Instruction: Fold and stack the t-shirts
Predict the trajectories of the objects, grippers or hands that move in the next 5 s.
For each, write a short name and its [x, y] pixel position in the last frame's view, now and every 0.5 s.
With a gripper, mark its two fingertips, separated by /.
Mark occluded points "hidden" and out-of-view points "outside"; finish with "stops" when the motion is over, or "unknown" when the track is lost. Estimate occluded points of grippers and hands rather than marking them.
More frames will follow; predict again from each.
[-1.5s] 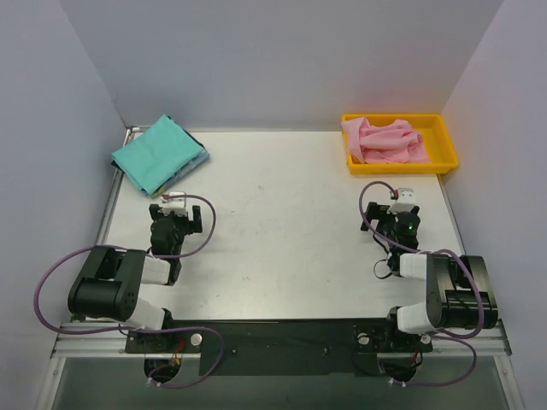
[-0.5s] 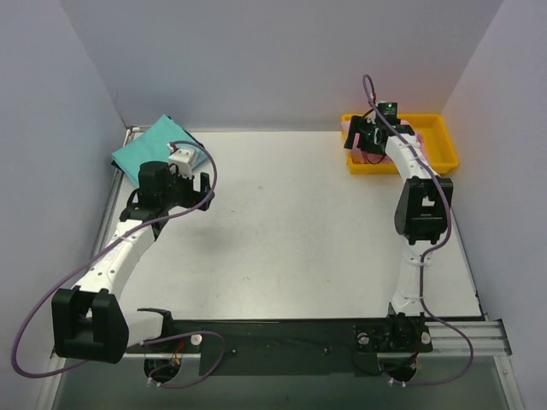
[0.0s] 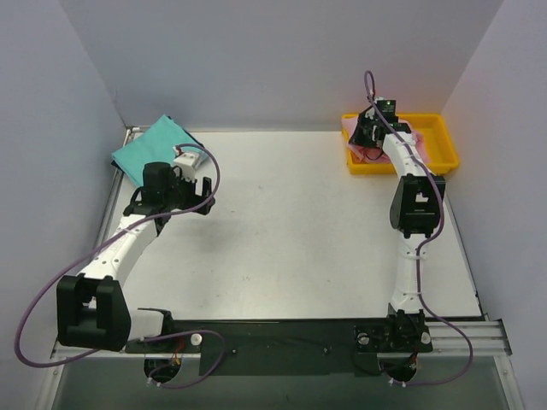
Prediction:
pink t-shirt: [385, 142] [350, 177] [314, 212] [291, 248] [291, 270] [291, 270] [293, 265] [296, 261] [300, 248] [270, 211] [272, 208]
robot's left gripper: [191, 193]/[214, 200] [193, 187]/[216, 195] [191, 176]/[215, 187] [187, 178]/[212, 191] [217, 210]/[233, 227] [227, 246]/[234, 269] [230, 248]/[235, 272] [284, 285]/[270, 312] [266, 280]/[266, 280] [230, 176]/[231, 188] [208, 232]/[208, 244]
robot's right gripper: [350, 141]/[353, 142] [371, 108]/[373, 109] [345, 83]/[347, 79] [302, 157]/[303, 155] [336, 196]/[357, 200] [290, 252]/[308, 244] [296, 231]/[299, 230] [351, 199]/[354, 199] [375, 205]/[377, 206] [338, 215]/[340, 216] [339, 212]/[342, 213]

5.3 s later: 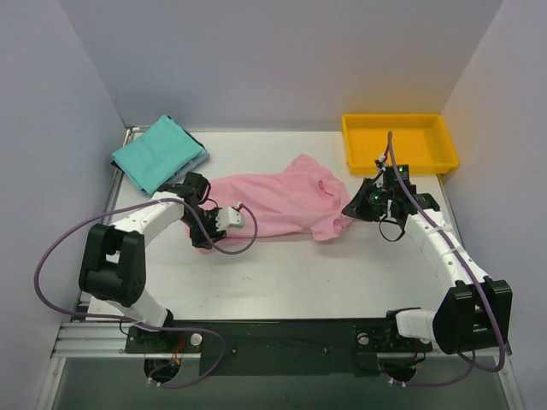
pink t-shirt: [273, 205] [278, 204] [285, 202] [314, 200] [414, 237] [319, 221] [283, 183] [287, 207] [289, 213] [289, 213] [290, 207]
robot's left gripper: [211, 237]/[212, 248] [219, 253]/[219, 264] [219, 248]/[219, 250] [204, 161]/[204, 161] [197, 179]/[197, 179] [209, 181]/[218, 194] [216, 182]/[226, 197] [230, 203]/[233, 216] [232, 182]/[231, 196] [238, 188]/[237, 194] [232, 174]/[232, 174]
robot's right gripper: [343, 211]/[345, 212] [345, 211]/[348, 213] [347, 211]/[349, 212] [392, 148]/[395, 150] [422, 133]/[426, 134] [274, 134]/[277, 133] [354, 136]/[357, 137] [356, 220]/[359, 222] [352, 218]/[354, 219] [350, 214]/[353, 215] [362, 192]/[364, 193]

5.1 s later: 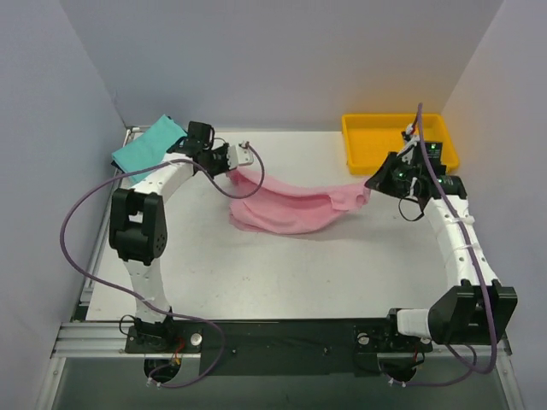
pink t-shirt: [291, 207] [309, 160] [300, 205] [288, 166] [286, 133] [282, 202] [278, 236] [277, 232] [275, 227] stops
robot's left gripper: [230, 168]/[230, 168] [169, 88]/[169, 88] [143, 131]/[143, 131] [172, 91]/[172, 91] [160, 90]/[160, 90] [178, 226]/[178, 226] [171, 279]/[171, 279] [183, 239]/[183, 239] [179, 228]/[183, 236] [181, 207]/[184, 210] [189, 238]/[189, 238]
robot's right gripper: [366, 183]/[369, 184] [432, 123]/[435, 123] [427, 159]/[430, 159] [386, 79]/[388, 80] [381, 93]/[383, 95] [348, 264]/[350, 265] [346, 287]/[349, 289] [341, 248]/[343, 249] [337, 236]/[345, 238] [338, 219]/[345, 219] [331, 245]/[334, 245]

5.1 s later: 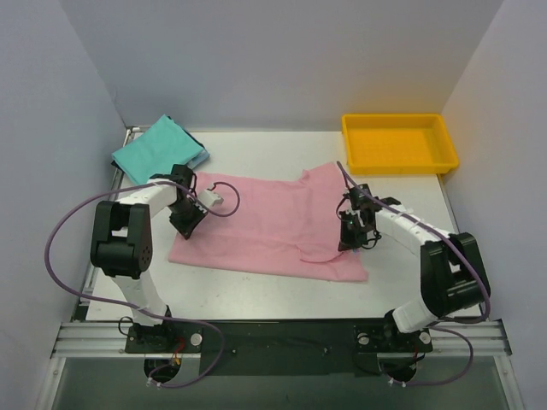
pink t-shirt: [275, 226] [275, 226] [275, 226] [275, 226] [276, 227] [278, 234] [280, 251] stops
robot's left gripper: [188, 238]/[188, 238] [188, 236]/[190, 238] [184, 229]/[187, 233] [179, 244]/[183, 259] [179, 258]/[180, 265] [181, 273]/[181, 273] [177, 281]/[177, 296] [175, 207]/[183, 221] [186, 192]/[194, 204] [188, 197]/[196, 208] [191, 199]/[196, 208]
robot's right gripper: [338, 249]/[341, 249] [347, 237]/[350, 237] [333, 250]/[336, 251] [341, 247]/[345, 248] [355, 268]/[371, 277] [365, 272]/[367, 274] [370, 282]/[381, 296] [366, 217]/[390, 228] [331, 175]/[347, 175] [331, 192]/[339, 192] [331, 190]/[333, 190]

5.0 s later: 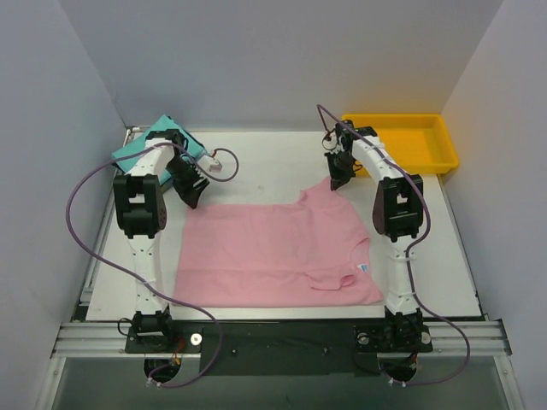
pink t-shirt: [280, 252] [280, 252] [277, 266] [276, 271] [276, 271] [276, 271] [276, 271] [277, 256] [278, 253] [268, 254] [260, 249]
robot's left gripper: [191, 199]/[196, 208] [195, 207]/[195, 207] [181, 227]/[181, 227] [183, 255]/[183, 255] [181, 248]/[181, 249] [182, 248]/[183, 251] [184, 240]/[185, 242] [184, 253]/[186, 257] [188, 237]/[190, 240] [187, 263]/[189, 267] [194, 278]/[195, 285]
robot's right gripper: [331, 189]/[333, 189] [334, 190]/[337, 190] [348, 231]/[351, 231] [348, 258]/[351, 259] [348, 262]/[352, 262] [345, 247]/[354, 248] [345, 251]/[348, 252] [340, 210]/[342, 211] [354, 208]/[357, 208] [357, 228]/[360, 229] [322, 186]/[325, 186]

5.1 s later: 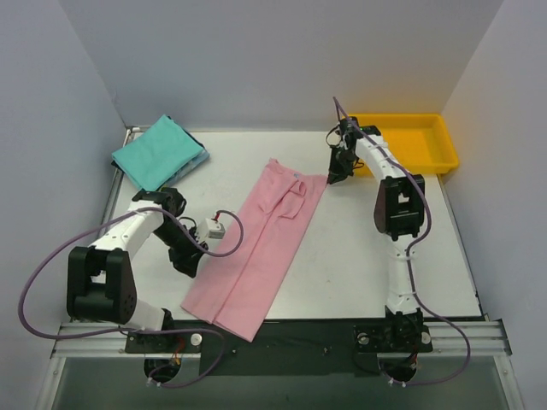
pink t-shirt: [258, 248] [258, 248] [259, 246] [259, 246] [259, 246] [259, 246] [265, 247] [272, 249] [270, 248] [271, 241] [275, 230]
robot's left gripper: [194, 270]/[196, 276] [196, 272]/[198, 278] [196, 271]/[198, 277] [196, 273]/[199, 279] [204, 236]/[209, 243] [216, 238]/[221, 241] [229, 254]/[233, 257] [240, 231]/[243, 235] [232, 225]/[237, 229] [234, 217]/[239, 221] [263, 183]/[269, 187]
robot's right gripper: [327, 182]/[330, 183] [290, 197]/[293, 198] [298, 187]/[301, 188] [316, 177]/[318, 178] [304, 169]/[314, 172] [315, 177]/[325, 180] [310, 168]/[313, 169] [311, 162]/[318, 165] [320, 166]/[333, 168] [315, 168]/[317, 169] [311, 148]/[320, 152]

